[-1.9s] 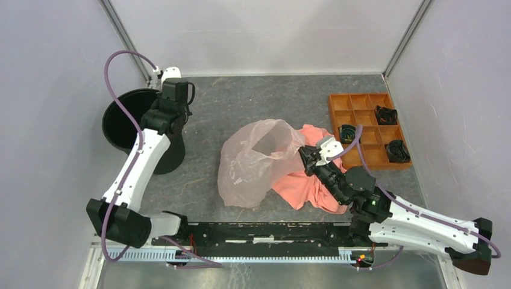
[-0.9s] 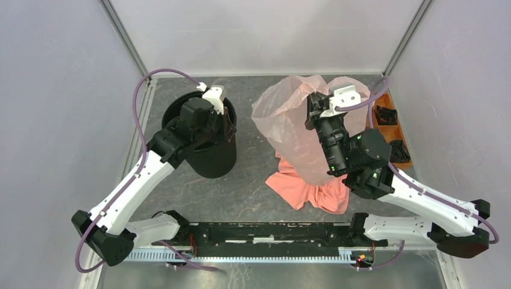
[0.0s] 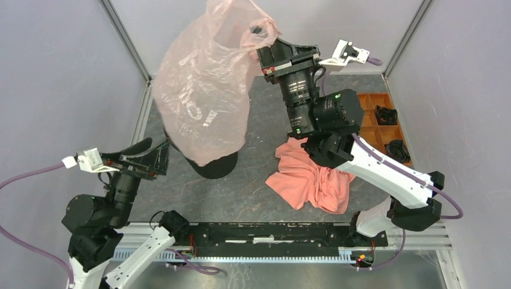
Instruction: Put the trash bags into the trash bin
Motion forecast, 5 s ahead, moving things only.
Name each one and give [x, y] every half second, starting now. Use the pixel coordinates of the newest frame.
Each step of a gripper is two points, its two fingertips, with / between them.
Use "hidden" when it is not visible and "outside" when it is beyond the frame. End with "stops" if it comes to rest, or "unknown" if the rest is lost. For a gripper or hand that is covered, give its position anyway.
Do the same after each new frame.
black trash bin: [204, 134] [204, 134] [204, 134] [204, 134] [200, 137] [199, 137] [199, 137] [195, 142] [203, 141] [216, 141] [233, 141]
translucent pink trash bag: [208, 86] [212, 103] [217, 109] [215, 117] [210, 119] [211, 117] [204, 118] [198, 125] [205, 132] [218, 135] [236, 133]
robot's left gripper: [151, 136]/[170, 136] [145, 132]/[160, 128] [196, 118]/[218, 118] [191, 120]/[205, 117] [179, 124]/[203, 118] [211, 133]/[224, 135] [199, 132]/[213, 127] [189, 141]/[209, 135] [151, 144]/[174, 133] [184, 139]/[193, 136] [187, 134]/[207, 128]
robot's right gripper: [256, 26]/[256, 26] [258, 59]/[258, 59] [253, 72]/[253, 72] [233, 83]/[233, 83] [211, 98]/[211, 98] [206, 90]/[206, 90] [206, 97]/[206, 97] [204, 120]/[204, 120] [210, 127]/[210, 127] [228, 127]/[228, 127] [240, 124]/[240, 124]

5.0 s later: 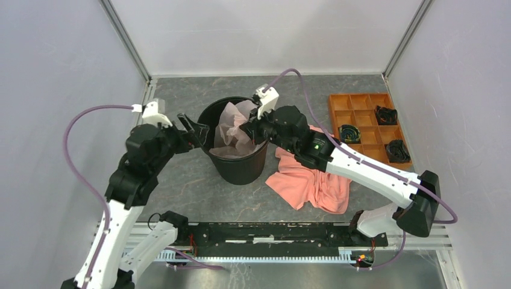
robot's left gripper: [188, 131]/[208, 127] [215, 125]/[230, 127] [230, 134]/[230, 134] [223, 140]/[223, 140] [221, 138]/[221, 138] [220, 140]/[220, 140] [215, 145]/[215, 145] [216, 164]/[216, 164] [225, 182]/[225, 182] [223, 185]/[224, 185] [196, 169]/[211, 168]
robot's right gripper: [241, 125]/[241, 125] [232, 126]/[232, 126] [233, 127]/[239, 122] [237, 131]/[250, 111] [234, 138]/[246, 116] [230, 126]/[239, 108] [226, 112]/[238, 90] [229, 73]/[229, 73] [229, 69]/[229, 69] [228, 78]/[228, 78] [239, 79]/[257, 66]

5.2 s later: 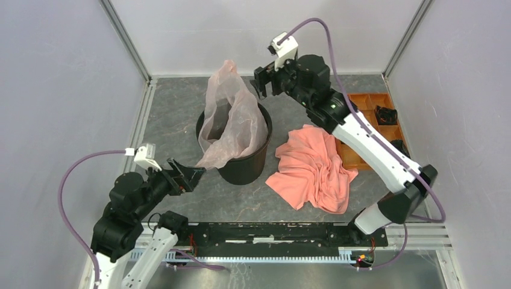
translucent pink trash bag: [233, 121] [229, 127] [228, 128] [228, 123] [230, 126] [234, 126] [236, 125] [236, 126] [235, 130] [234, 144] [238, 144]
robot's left gripper: [187, 170]/[204, 167] [170, 140]/[189, 132] [196, 126]/[204, 124] [197, 126]/[197, 126] [185, 130]/[185, 130] [198, 129]/[210, 127] [188, 135]/[200, 131] [199, 138]/[206, 135] [192, 138]/[192, 138] [183, 158]/[183, 158] [188, 144]/[188, 144]
robot's right gripper: [251, 79]/[273, 65] [228, 112]/[251, 95] [231, 113]/[254, 97] [256, 124]/[260, 121] [271, 134]/[272, 134] [275, 130]/[275, 130] [279, 130]/[279, 130] [281, 132]/[281, 132] [281, 136]/[281, 136] [280, 153]/[281, 153] [283, 139]/[289, 135]

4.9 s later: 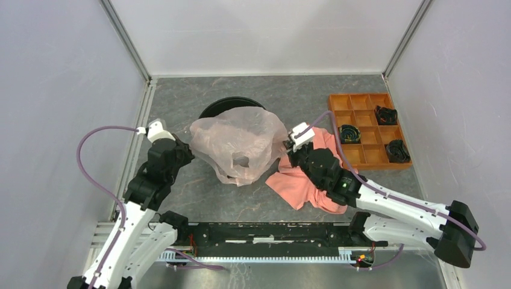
robot's left gripper: [189, 145]/[189, 145] [169, 152]/[185, 144] [183, 144]/[205, 140] [173, 135]/[196, 129] [182, 152]/[202, 147] [194, 162]/[209, 155] [194, 161]/[208, 154] [200, 156]/[211, 150] [201, 154]/[211, 149] [194, 157]/[210, 150] [175, 130]/[199, 130]
robot's right gripper: [284, 141]/[287, 139] [277, 158]/[292, 140] [264, 147]/[280, 124] [262, 121]/[279, 108] [259, 166]/[267, 135] [234, 188]/[230, 171] [232, 175]/[231, 161] [237, 145]/[237, 145] [257, 98]/[257, 98] [256, 93]/[256, 93] [253, 92]/[253, 92]

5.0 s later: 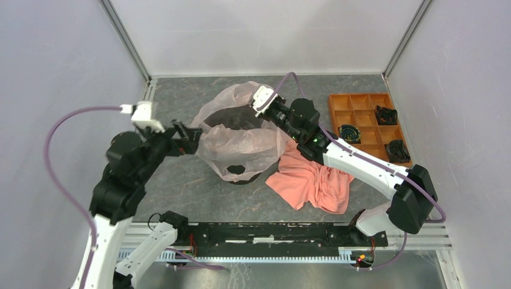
robot's left gripper: [177, 128]/[201, 128] [202, 96]/[224, 109] [182, 96]/[208, 105] [205, 88]/[227, 110] [212, 80]/[225, 92] [217, 83]/[218, 83] [218, 78]/[218, 78] [217, 72]/[217, 72] [204, 79]/[204, 79] [200, 107]/[200, 107] [194, 127]/[194, 127]
robot's right gripper: [253, 92]/[253, 92] [248, 95]/[248, 95] [247, 94]/[247, 94] [245, 92]/[245, 92] [242, 92]/[243, 91] [246, 107]/[261, 88] [262, 107]/[281, 90] [258, 98]/[264, 93] [260, 88]/[261, 87] [260, 100]/[261, 99] [258, 105]/[263, 102]

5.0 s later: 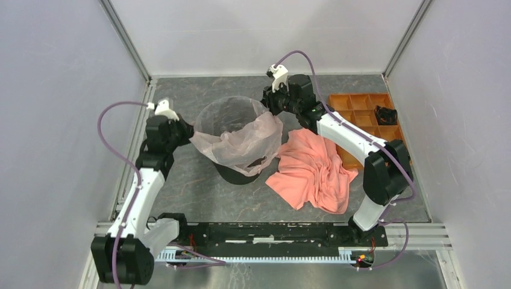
robot's left gripper: [194, 127]/[194, 127] [196, 140]/[196, 140] [198, 143]/[198, 143] [200, 143]/[200, 143] [200, 142]/[200, 142] [197, 149]/[197, 149] [195, 161]/[195, 161] [188, 171]/[192, 162] [155, 158]/[164, 141] [178, 98]/[196, 95] [241, 123]/[252, 126]
robot's right gripper: [258, 105]/[263, 102] [257, 107]/[262, 104] [279, 99]/[301, 89] [270, 163]/[284, 151] [257, 167]/[266, 160] [262, 174]/[262, 174] [267, 175]/[267, 175] [272, 172]/[277, 170] [278, 168]/[291, 158] [282, 163]/[299, 151] [281, 160]/[298, 149]

